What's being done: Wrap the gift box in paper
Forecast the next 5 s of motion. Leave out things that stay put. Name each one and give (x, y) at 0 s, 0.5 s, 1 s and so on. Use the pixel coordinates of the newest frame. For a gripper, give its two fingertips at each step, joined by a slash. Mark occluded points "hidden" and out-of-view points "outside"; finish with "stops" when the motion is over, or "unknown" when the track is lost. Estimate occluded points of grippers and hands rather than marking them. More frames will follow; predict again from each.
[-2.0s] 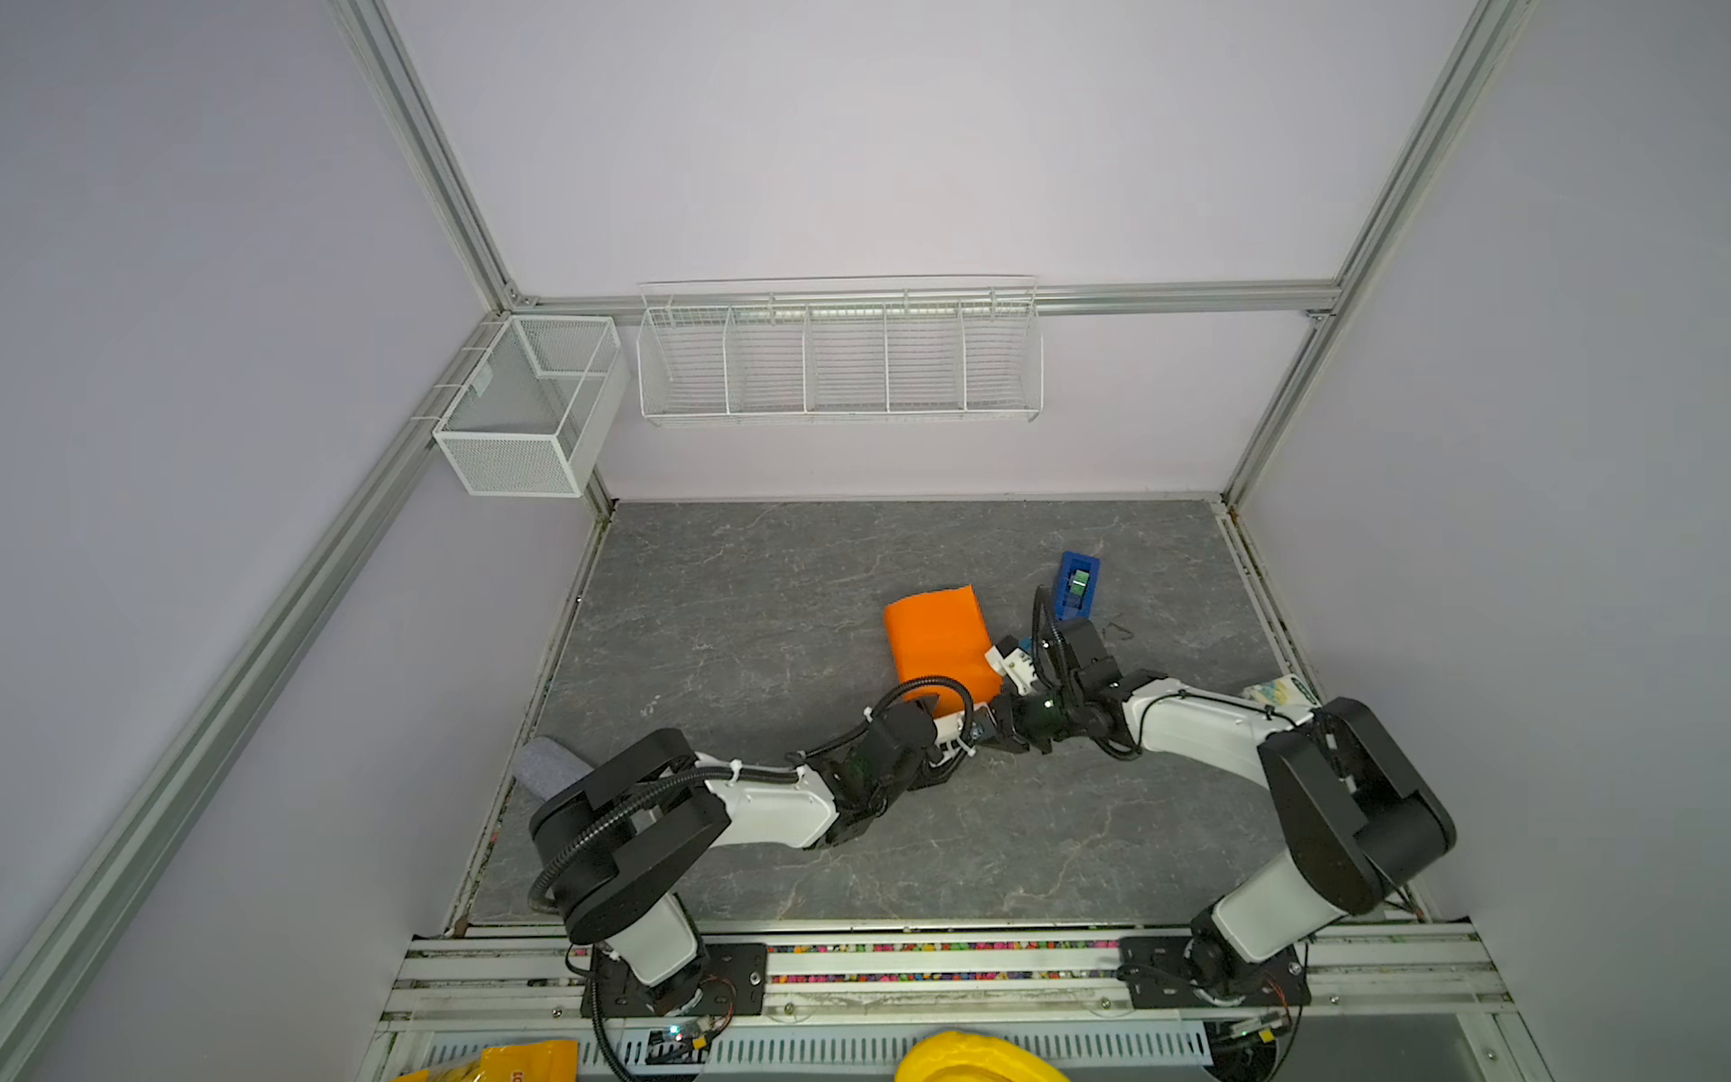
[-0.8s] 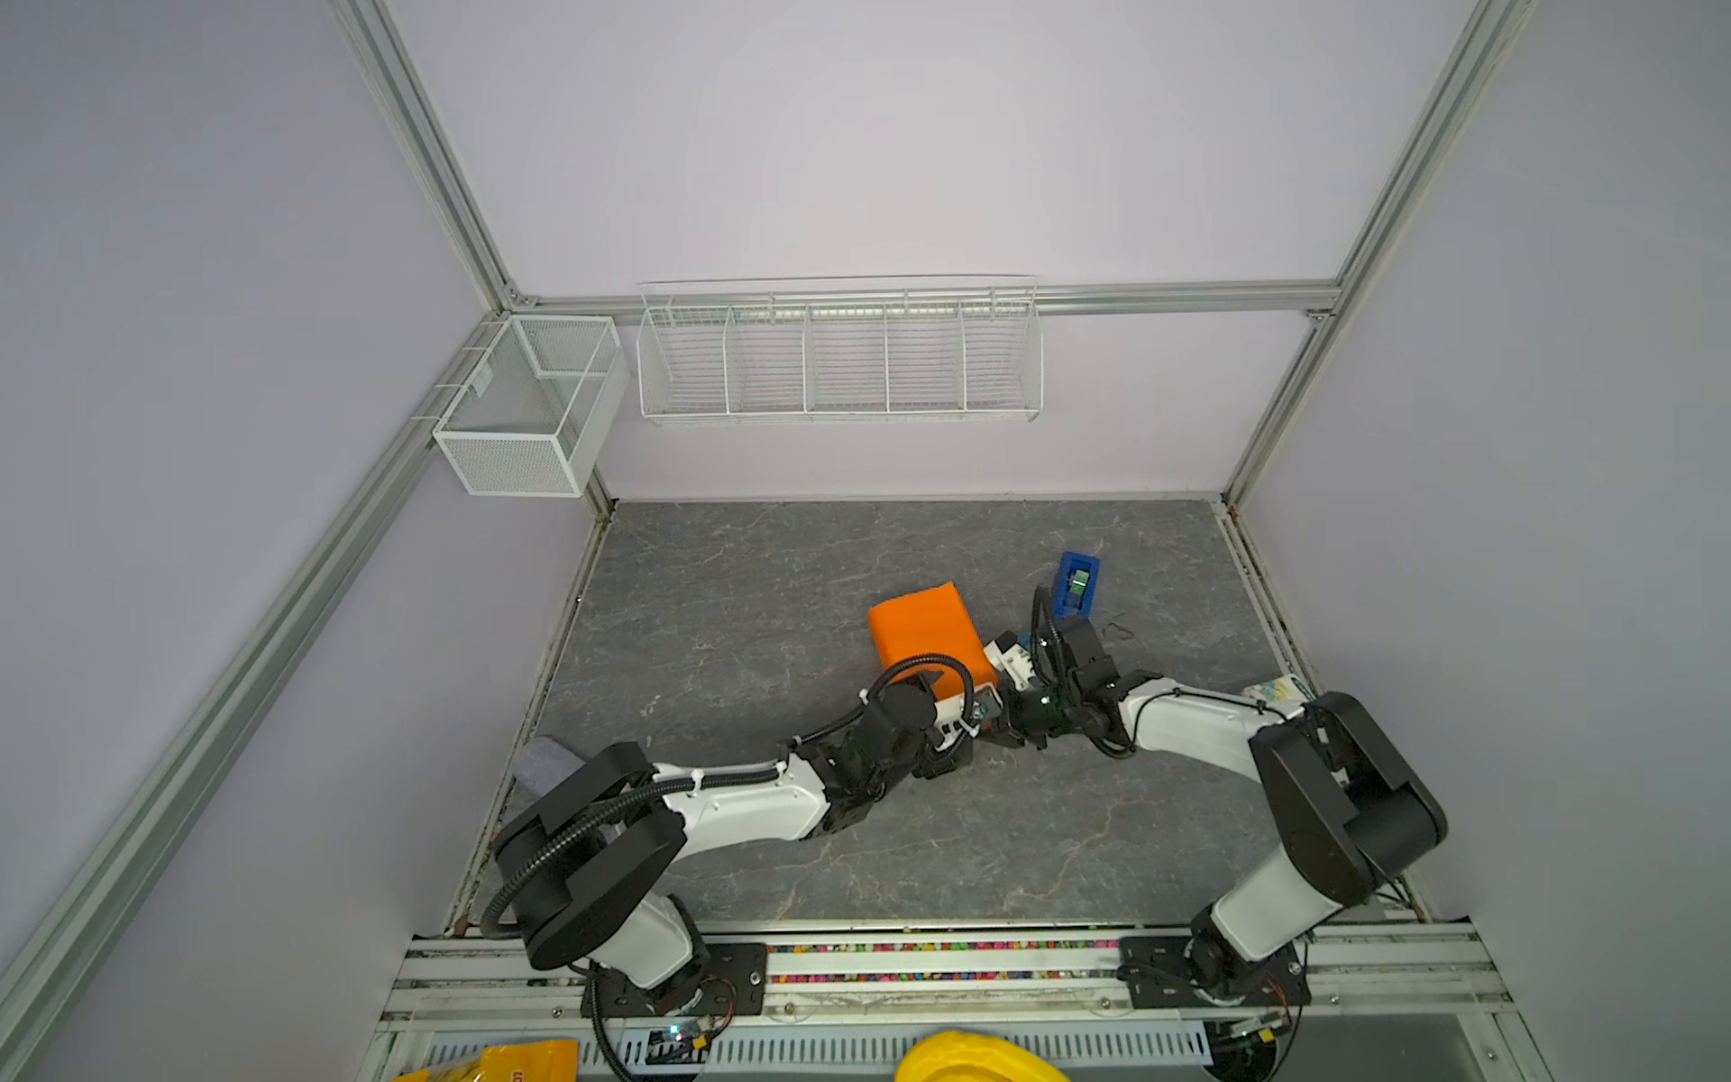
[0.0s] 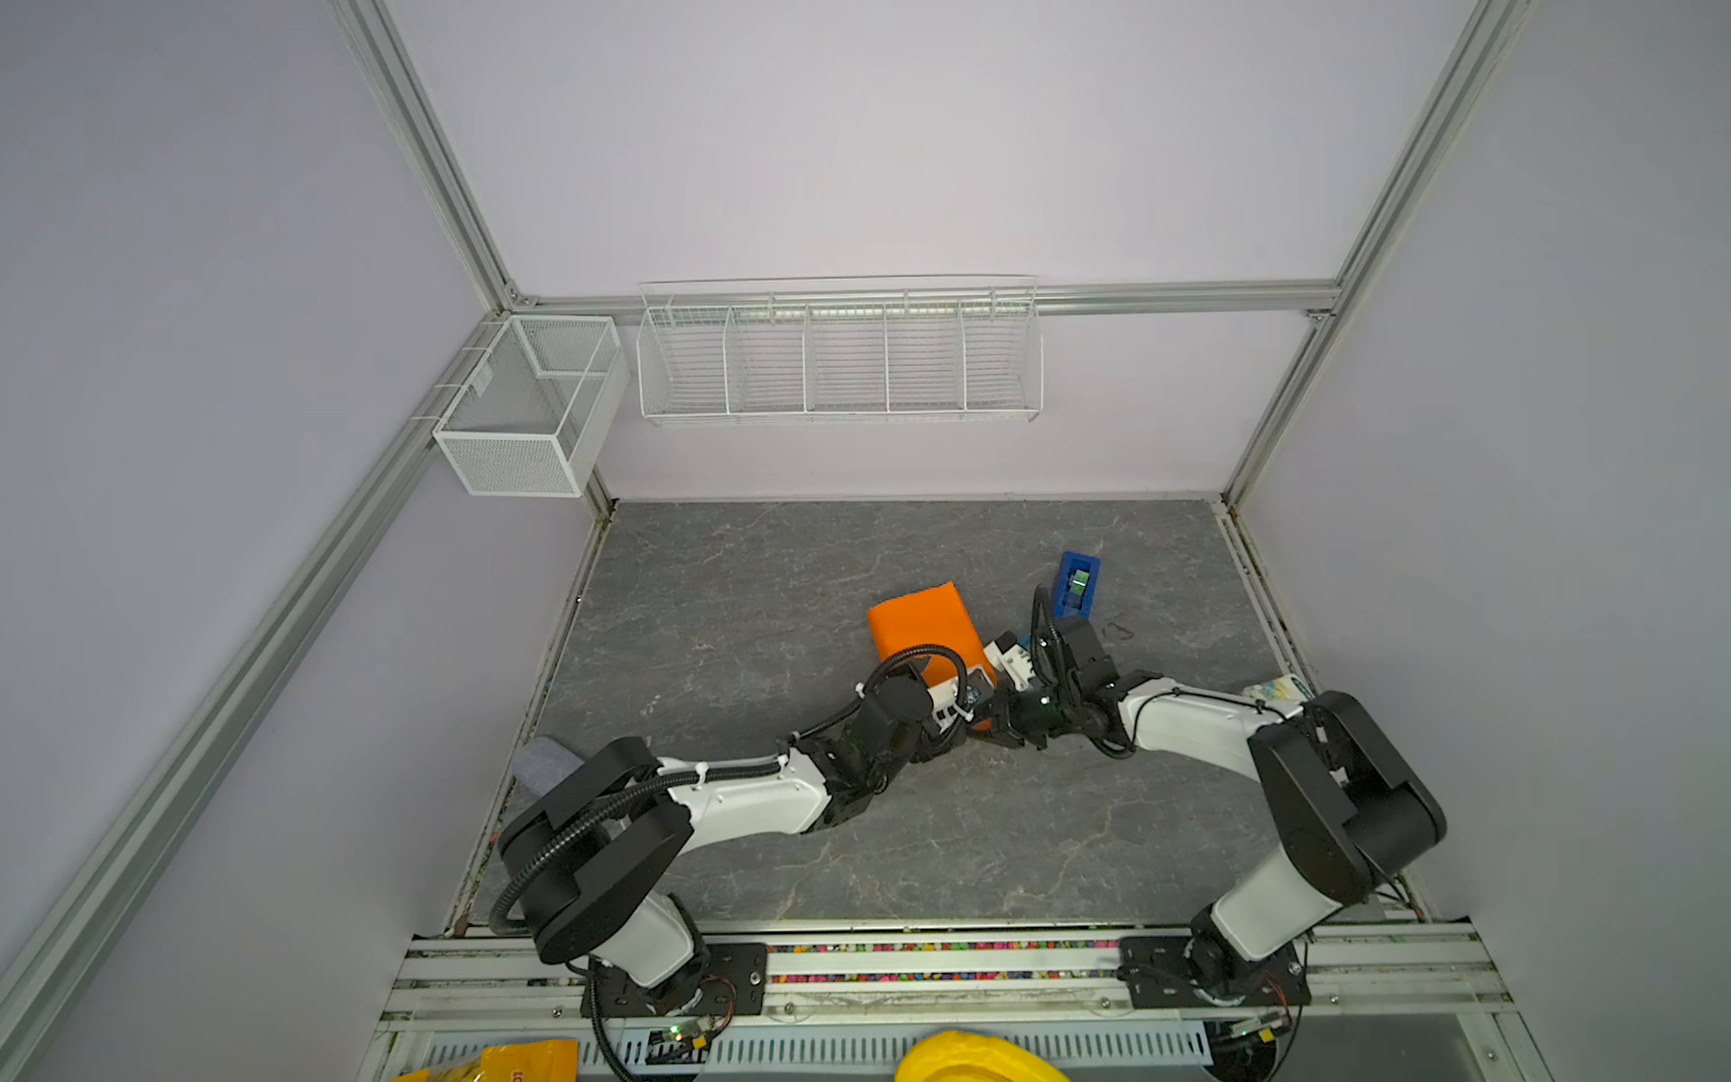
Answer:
left gripper: (974, 717)/(963, 717) (976, 714)/(966, 714) (967, 724)/(957, 722) (958, 734)/(948, 730) (958, 732)/(947, 728) (962, 722)/(951, 719) (963, 719)/(952, 716) (963, 717)/(952, 715) (957, 715)/(946, 712) (930, 683)/(915, 688) (902, 656)/(888, 656)
right gripper: (974, 733)/(979, 722) (974, 733)/(979, 722) (973, 733)/(979, 722) (971, 733)/(979, 722) (971, 734)/(979, 723) (971, 735)/(979, 725) (970, 732)/(978, 719) (969, 727)/(977, 712) (982, 725)/(989, 713) (960, 698)/(966, 687) (954, 683)/(960, 673)

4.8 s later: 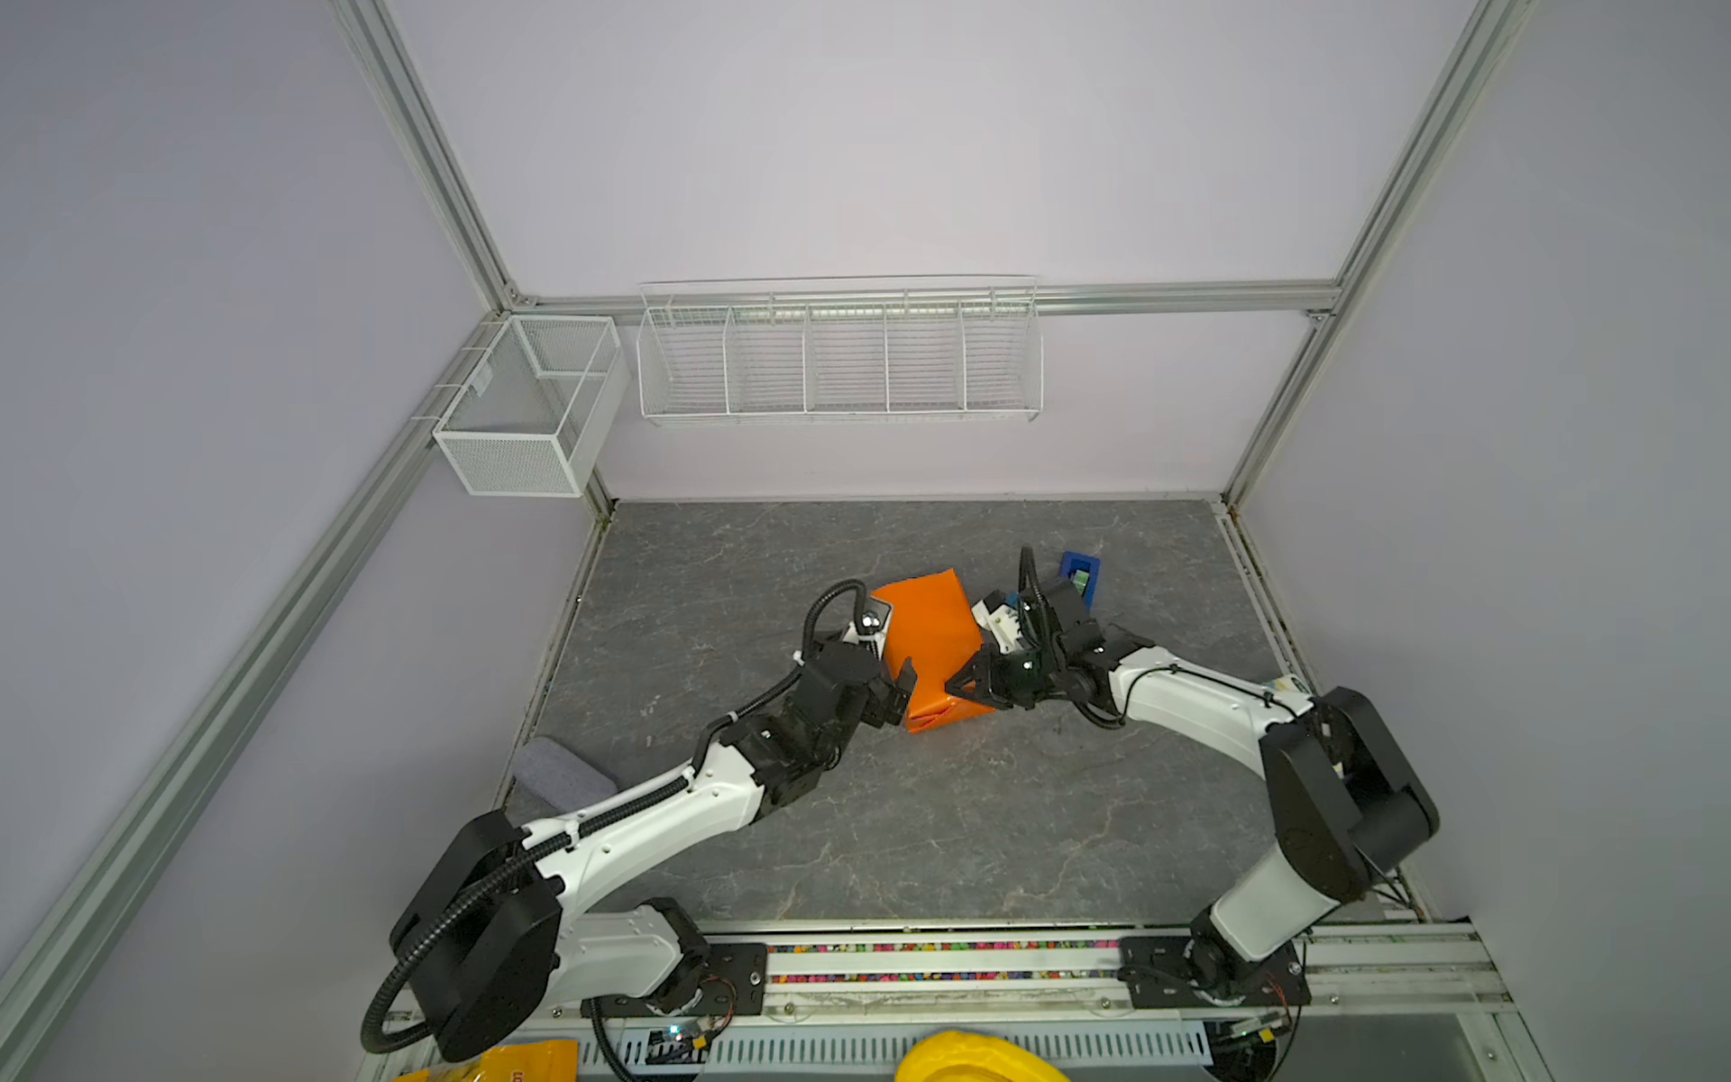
gift box in orange paper: (936, 646) (936, 646) (936, 646) (916, 679) (904, 720) (932, 740) (933, 738) (942, 731) (964, 722) (980, 717) (990, 714)
left gripper: (912, 660)/(895, 668) (891, 652)/(880, 641) (871, 644)/(865, 614) (892, 643)/(884, 614) (936, 656)/(925, 629) (965, 661)/(954, 630) (939, 656)/(934, 628) (920, 650)/(919, 623) (911, 645)/(911, 615) stops
right gripper: (947, 690)/(952, 679) (963, 676)/(968, 665) (979, 663)/(984, 652) (972, 676)/(979, 664) (994, 666)/(999, 655) (1004, 674)/(1009, 663) (984, 682)/(990, 671) (984, 677)/(990, 666) (987, 676)/(993, 665) (971, 682)/(975, 670) (958, 688)/(961, 675)

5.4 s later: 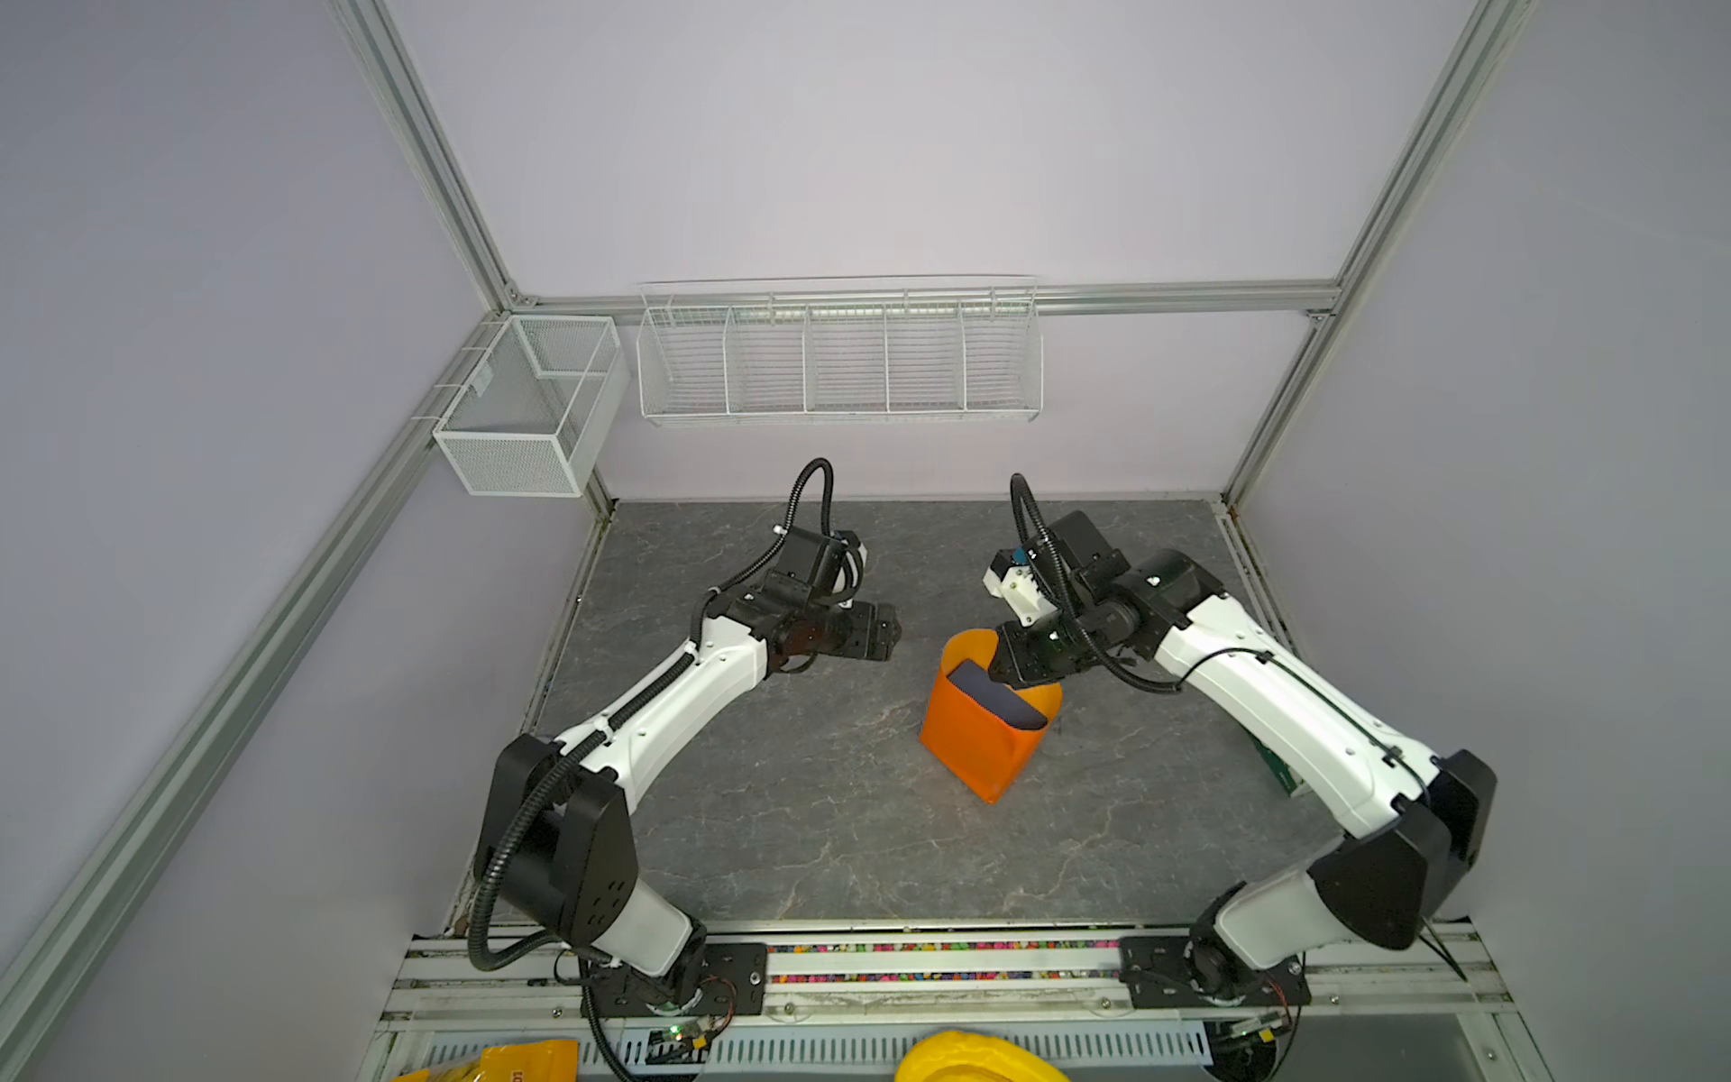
gift box in orange paper: (990, 714) (986, 716) (984, 717) (984, 717) (986, 715) (981, 710) (967, 701) (939, 684) stops
left gripper: (898, 646)/(898, 617) (896, 650)/(896, 621) (897, 650)/(897, 622) (903, 651)/(901, 624) (911, 663)/(906, 638) (915, 681)/(909, 659) (908, 697)/(904, 673) (876, 702)/(870, 679) (838, 682)/(844, 649) (870, 692)/(858, 680) (903, 697)/(869, 708)
right gripper: (993, 679)/(995, 665) (961, 699)/(955, 681) (974, 701)/(964, 682) (983, 702)/(973, 683) (1039, 705)/(1035, 687) (1065, 721)/(1070, 707) (1012, 743)/(1019, 732) (996, 699)/(1001, 685) (1004, 670)/(1008, 657) (995, 689)/(1017, 667) (991, 713)/(1029, 680)

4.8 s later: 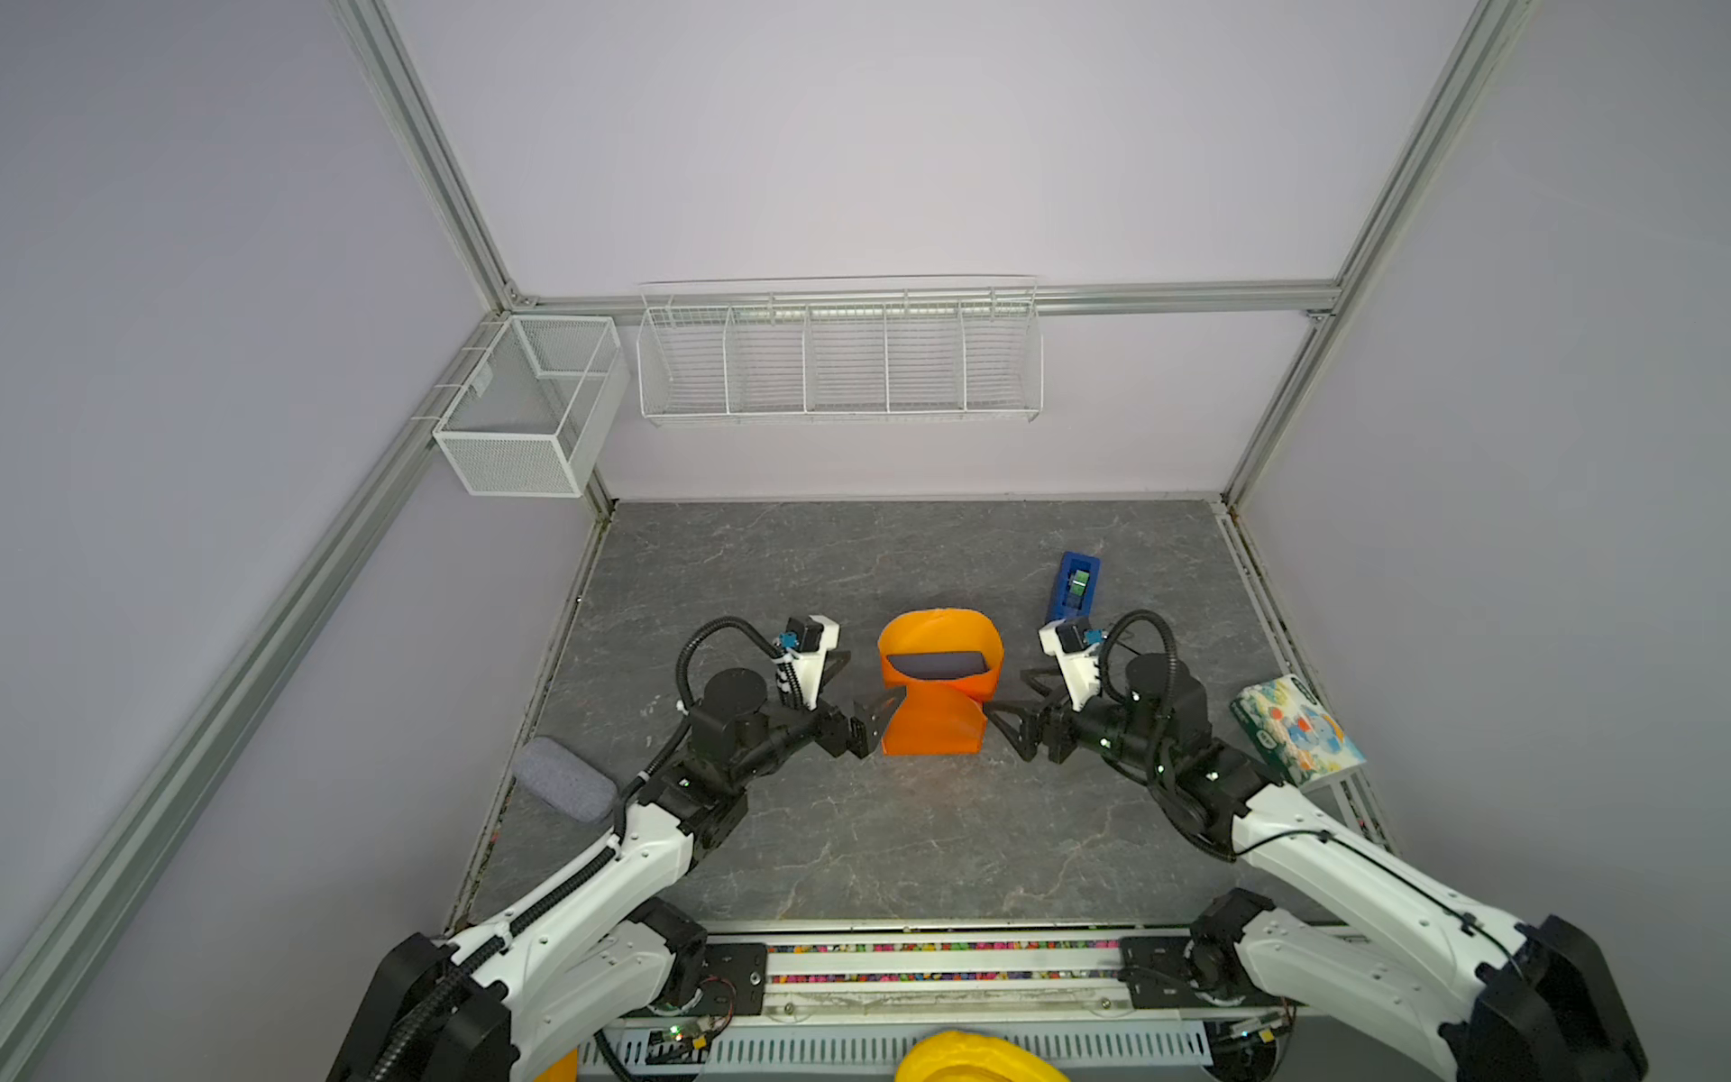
left gripper: (903, 692)/(871, 703) (903, 706)/(865, 717) (912, 706)/(876, 717) (918, 698)/(884, 708) (921, 693)/(888, 701) (924, 687)/(889, 697) (923, 682)/(888, 693) (920, 675)/(885, 682) (917, 671)/(882, 677) (911, 664)/(882, 670) (904, 655)/(882, 663)
right gripper: (984, 709)/(1022, 676) (1003, 722)/(1041, 687) (963, 711)/(1001, 682) (956, 697)/(1001, 672) (954, 686)/(999, 667) (951, 685)/(997, 672) (949, 684)/(995, 674) (945, 680)/(987, 674) (944, 664)/(978, 665) stops

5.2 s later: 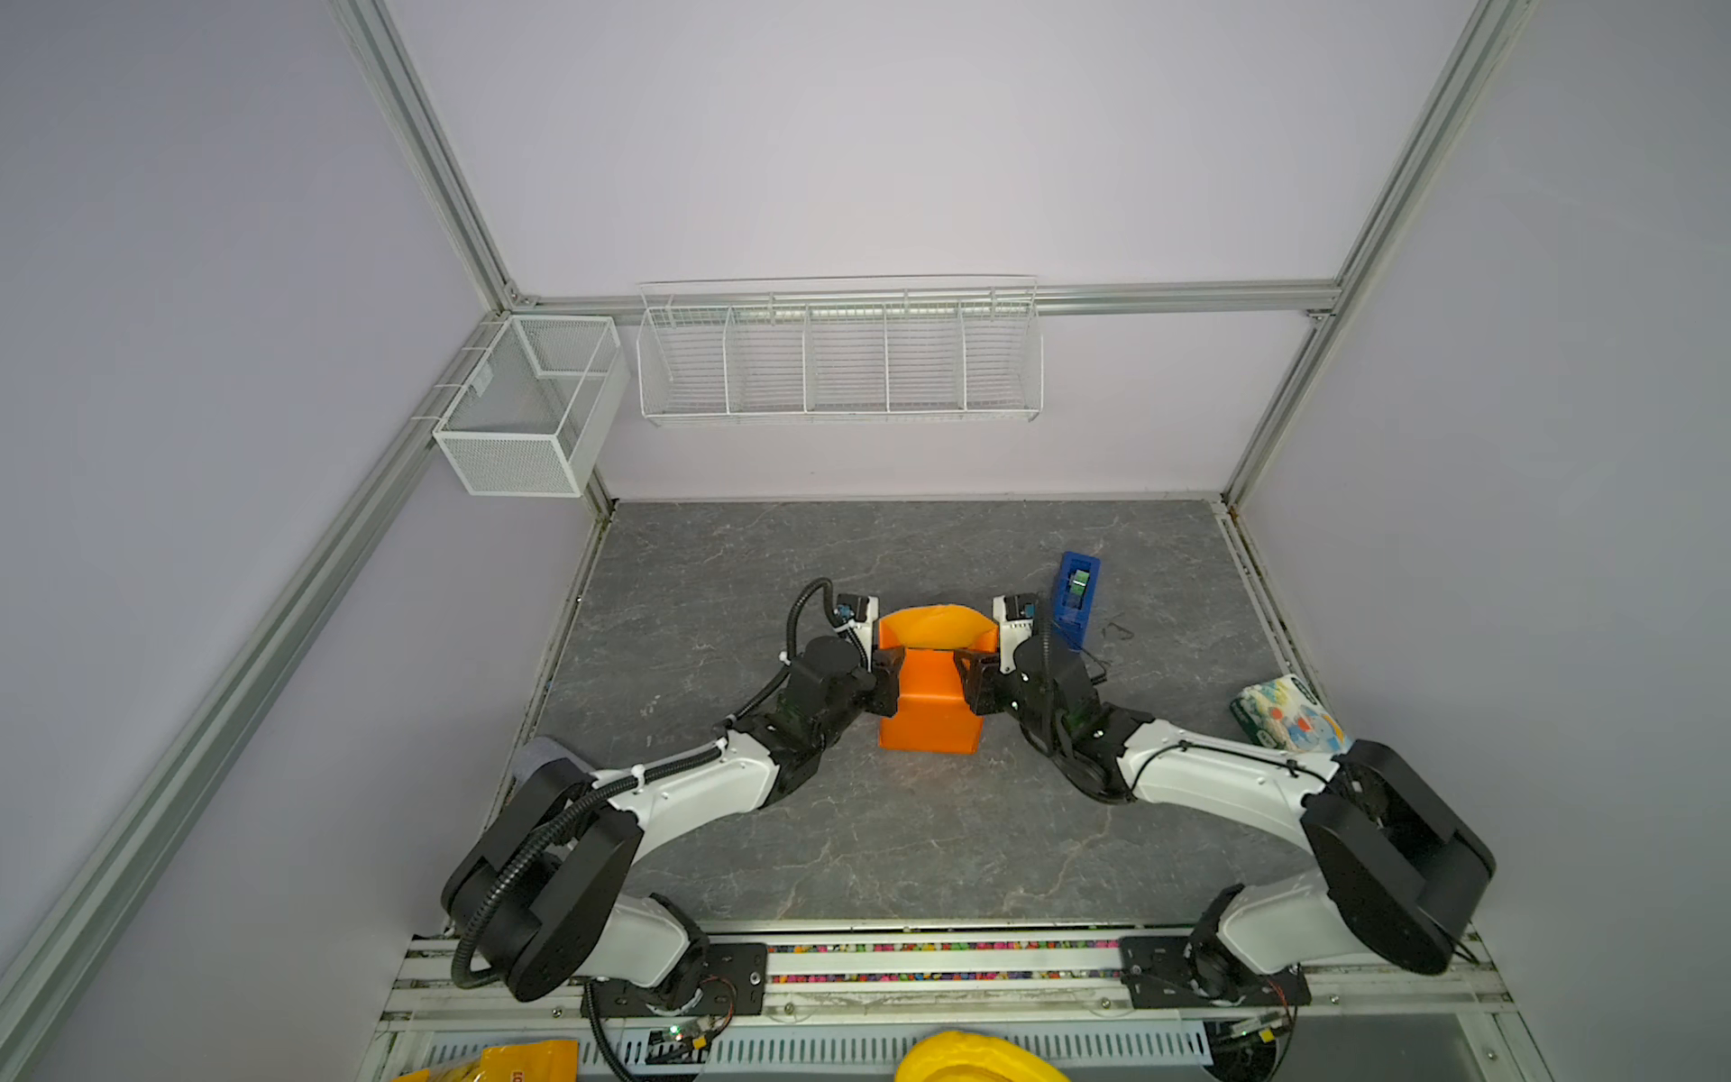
left gripper: (901, 652)/(882, 660) (902, 645)/(884, 652) (903, 638)/(886, 644) (904, 637)/(888, 642) (906, 638)/(890, 643) (906, 638)/(890, 644) (906, 638)/(890, 644) (905, 636)/(889, 642) (904, 632)/(888, 638) (901, 626)/(884, 632) (896, 616)/(880, 623)
right gripper: (955, 655)/(979, 660) (955, 647)/(975, 650) (955, 639)/(970, 640) (958, 626)/(971, 628) (964, 609)/(976, 614) (933, 635)/(948, 632) (918, 645)/(934, 640) stops

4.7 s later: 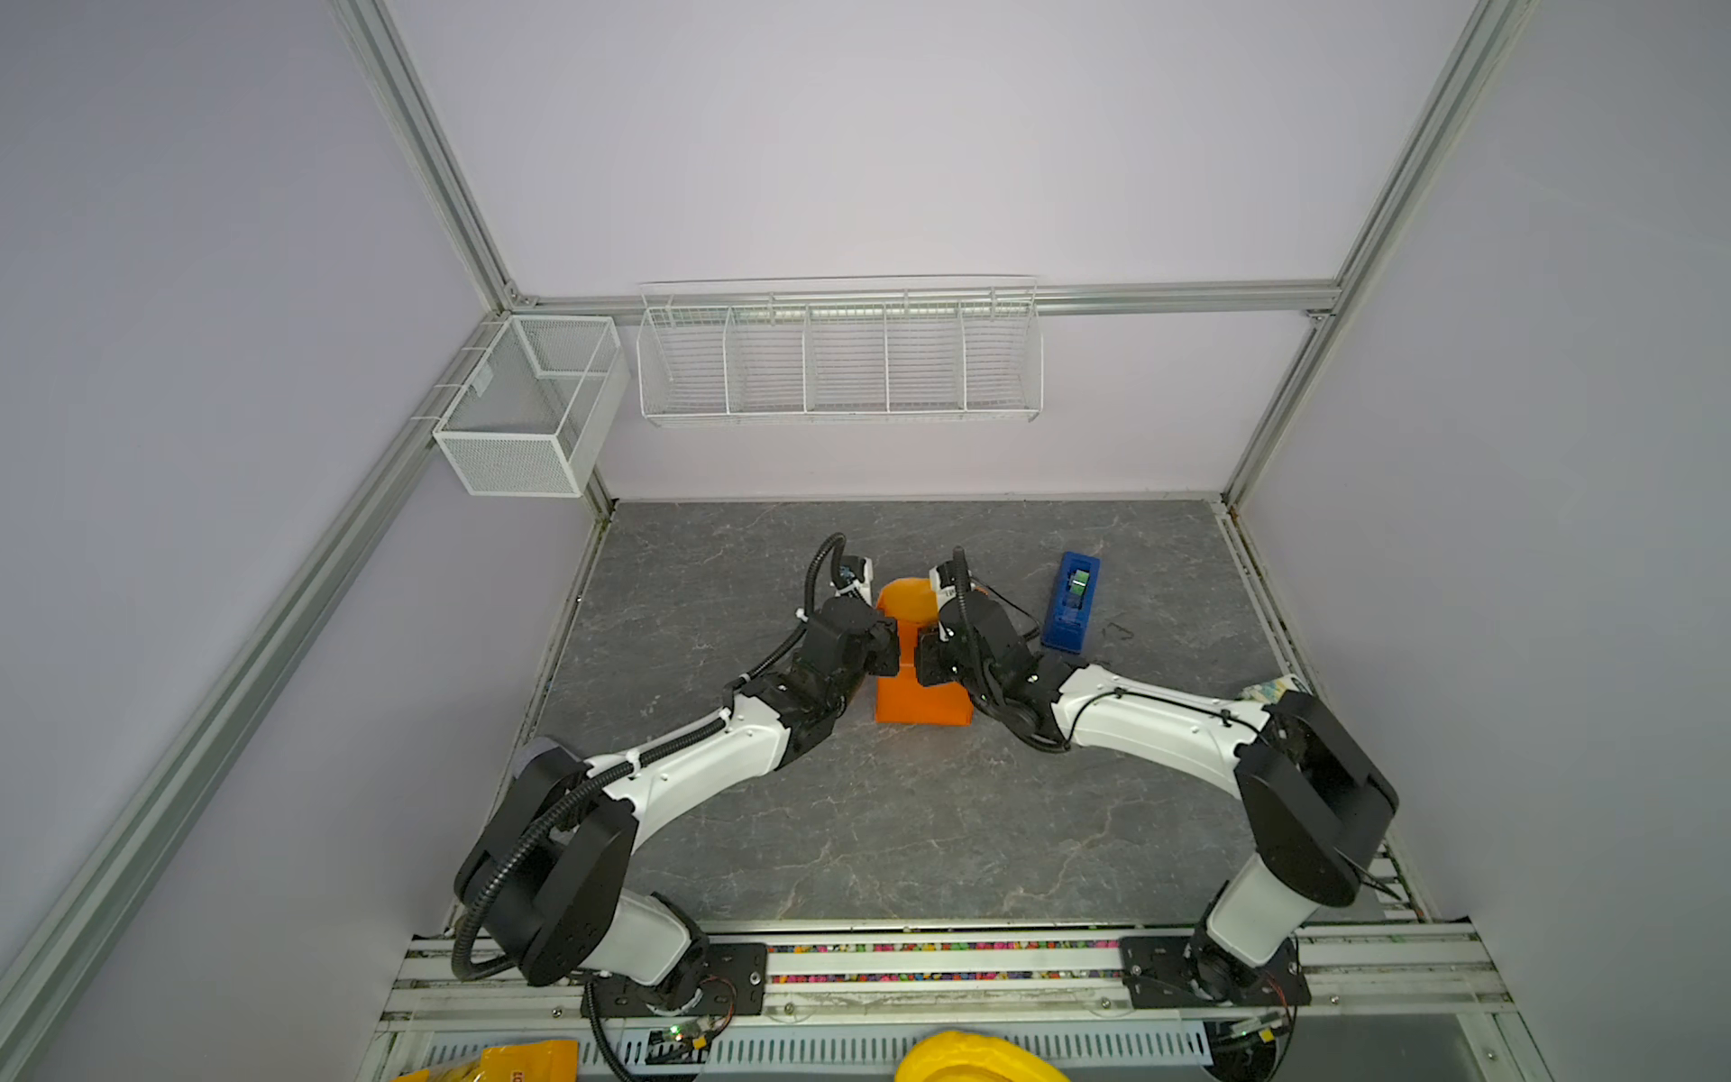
right gripper: (917, 638)/(933, 633) (917, 638)/(933, 633) (917, 638)/(933, 633) (917, 638)/(933, 633) (938, 642)/(954, 636) (955, 640)/(971, 635) (960, 634)/(974, 631) (964, 629)/(977, 627) (966, 623)/(979, 621) (966, 611)/(979, 608) (966, 603)/(979, 601)

